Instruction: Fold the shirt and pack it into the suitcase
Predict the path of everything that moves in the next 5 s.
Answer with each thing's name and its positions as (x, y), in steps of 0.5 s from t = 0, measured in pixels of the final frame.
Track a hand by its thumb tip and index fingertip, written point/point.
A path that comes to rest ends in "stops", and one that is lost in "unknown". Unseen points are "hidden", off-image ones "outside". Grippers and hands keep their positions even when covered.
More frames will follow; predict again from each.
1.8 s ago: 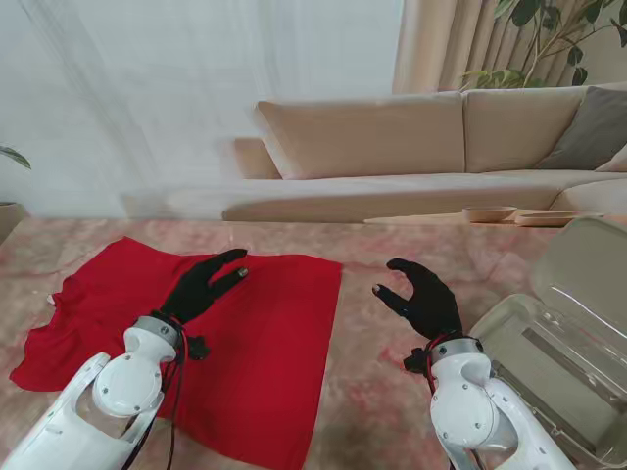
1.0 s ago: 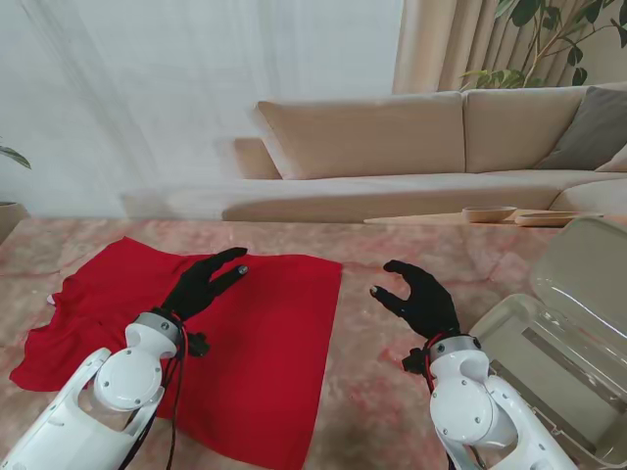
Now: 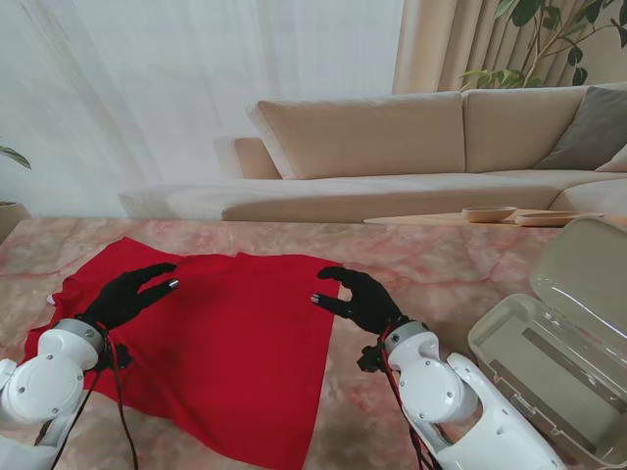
red shirt: (198, 341) (198, 341) (198, 341) (198, 341) (202, 342) (213, 344) (223, 346) (231, 348) (238, 350) stops
left hand: (175, 283)/(174, 266) (146, 294)/(142, 281) (132, 303)/(126, 292) (130, 313)/(123, 303) (135, 322)/(130, 312) (148, 329)/(144, 319) (158, 336)/(155, 325) (163, 342)/(161, 329) (169, 348)/(166, 333) (161, 347)/(158, 331) (153, 349)/(149, 333)
right hand: (313, 298)/(319, 274) (286, 320)/(288, 297) (272, 331)/(271, 310) (273, 338)/(272, 319) (283, 339)/(282, 322) (301, 333)/(302, 318) (319, 329)/(322, 313) (333, 327)/(337, 311) (348, 326)/(353, 309) (341, 332)/(345, 313) (331, 343)/(334, 324)

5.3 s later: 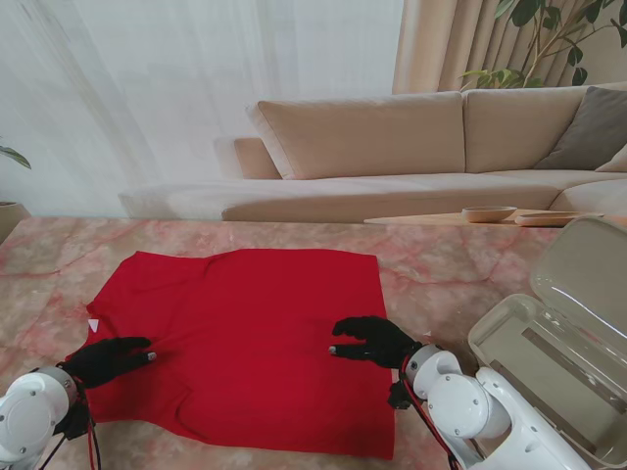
red shirt: (241, 351) (249, 351) (258, 352) stops
left hand: (154, 355)/(150, 342) (163, 357)/(160, 344) (170, 360)/(169, 347) (167, 334)/(165, 319) (174, 294)/(169, 272) (179, 282)/(171, 251) (175, 277)/(168, 246) (174, 279)/(169, 247) (177, 283)/(175, 250) (178, 286)/(179, 252) (180, 284)/(180, 257)
right hand: (331, 350)/(334, 332) (347, 352)/(351, 335) (362, 355)/(369, 339) (360, 340)/(368, 322) (351, 302)/(357, 280) (359, 284)/(359, 255) (357, 274)/(357, 246) (354, 272)/(354, 245) (352, 270)/(353, 246) (352, 273)/(353, 250) (352, 274)/(353, 253)

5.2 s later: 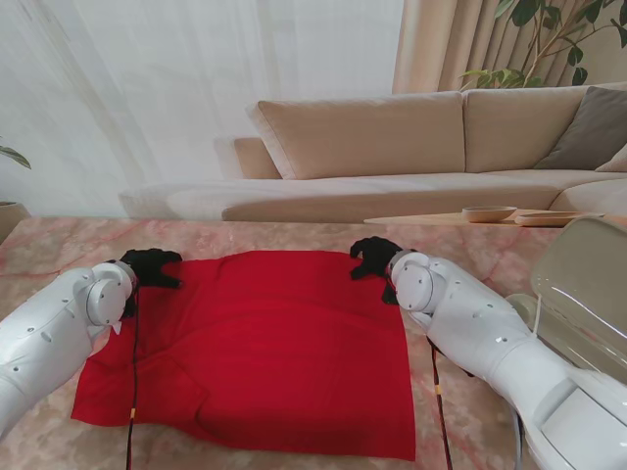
red shirt: (258, 352) (258, 354) (258, 355) (258, 356) (259, 354) (264, 342) (272, 325) (274, 314) (273, 317) (272, 328) (274, 344)
left hand: (180, 284)/(180, 258) (177, 282)/(178, 259) (175, 284)/(179, 261) (174, 287)/(179, 264) (175, 280)/(181, 256) (181, 255)/(185, 234) (184, 241)/(187, 219) (181, 239)/(184, 217) (165, 252)/(170, 228) (152, 275)/(160, 250) (149, 306)/(161, 281)
right hand: (352, 275)/(353, 255) (356, 279)/(356, 262) (368, 280)/(360, 266) (370, 274)/(360, 261) (372, 264)/(362, 251) (378, 248)/(369, 236) (384, 234)/(376, 221) (390, 230)/(380, 214) (395, 244)/(383, 223) (399, 269)/(384, 245) (401, 302)/(385, 279)

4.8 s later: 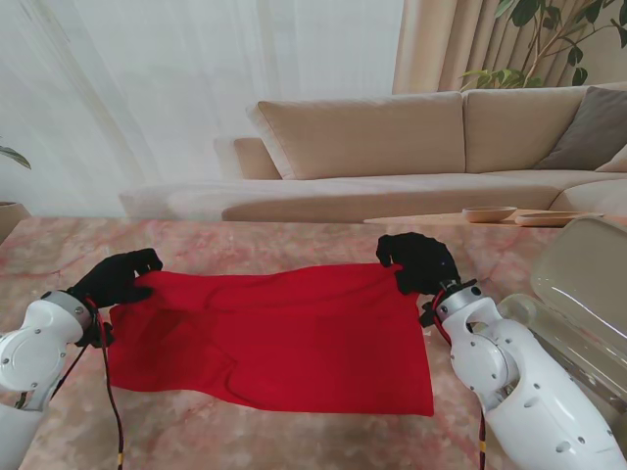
red shirt: (273, 338) (274, 352) (274, 356) (272, 357) stops
left hand: (150, 293)/(160, 267) (149, 322)/(162, 297) (146, 355)/(161, 330) (146, 377)/(162, 350) (144, 388)/(158, 360) (141, 389)/(154, 360) (134, 382)/(146, 355) (132, 363)/(137, 342) (140, 362)/(143, 342) (148, 365)/(150, 346) (152, 367)/(155, 348)
right hand: (401, 287)/(385, 263) (402, 320)/(385, 297) (403, 349)/(387, 328) (405, 373)/(387, 354) (403, 388)/(389, 373) (397, 396)/(393, 382) (392, 395)/(399, 377) (386, 368)/(400, 355) (392, 361)/(414, 350) (394, 365)/(422, 354) (397, 365)/(428, 353)

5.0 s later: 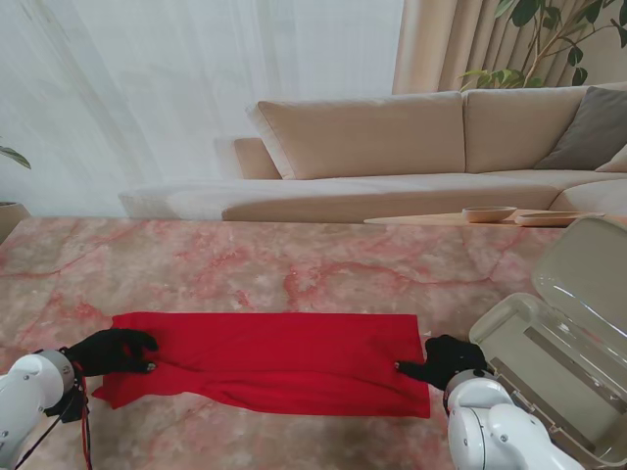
red shirt: (268, 360) (268, 360) (268, 360) (268, 360) (268, 360) (268, 359) (268, 357) (270, 356) (274, 352) (287, 345) (297, 339)
left hand: (153, 367)/(156, 348) (153, 367)/(157, 348) (153, 367)/(157, 348) (154, 367)/(157, 348) (154, 367)/(158, 348) (155, 366)/(159, 347) (148, 363)/(150, 344) (140, 358)/(141, 341) (153, 358)/(156, 343) (169, 359)/(173, 345) (187, 359)/(191, 345)
right hand: (397, 365)/(428, 352) (401, 364)/(430, 350) (397, 365)/(424, 345) (398, 371)/(417, 345) (401, 371)/(409, 344) (401, 363)/(403, 340) (395, 353)/(400, 333) (392, 343)/(399, 324) (390, 325)/(398, 306) (397, 302)/(405, 284) (387, 282)/(395, 263)

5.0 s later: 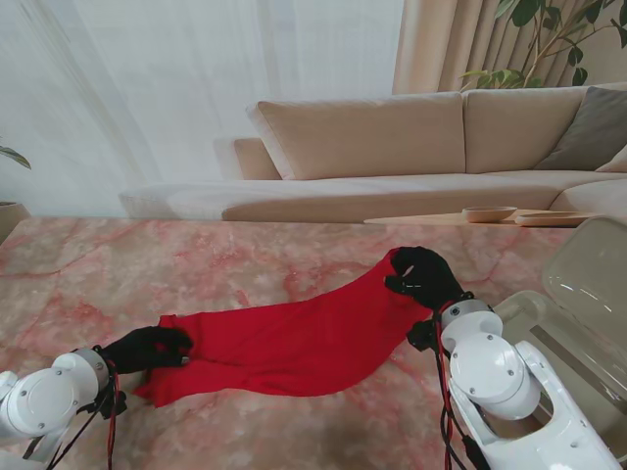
red shirt: (297, 339) (303, 331) (301, 328) (298, 329) (291, 329) (286, 332) (280, 336) (277, 340) (274, 341) stops
left hand: (187, 359)/(191, 345) (212, 359)/(217, 344) (233, 354)/(237, 339) (241, 351)/(246, 337) (233, 345)/(238, 330) (215, 335)/(219, 317) (198, 318)/(199, 301) (189, 317)/(189, 301) stops
right hand: (387, 282)/(395, 263) (362, 263)/(371, 245) (333, 262)/(341, 242) (300, 269)/(306, 249) (283, 271)/(288, 252) (271, 277)/(277, 259) (253, 292)/(256, 272) (234, 309)/(237, 289) (221, 316)/(223, 296) (210, 321)/(216, 302) (214, 303)/(220, 297)

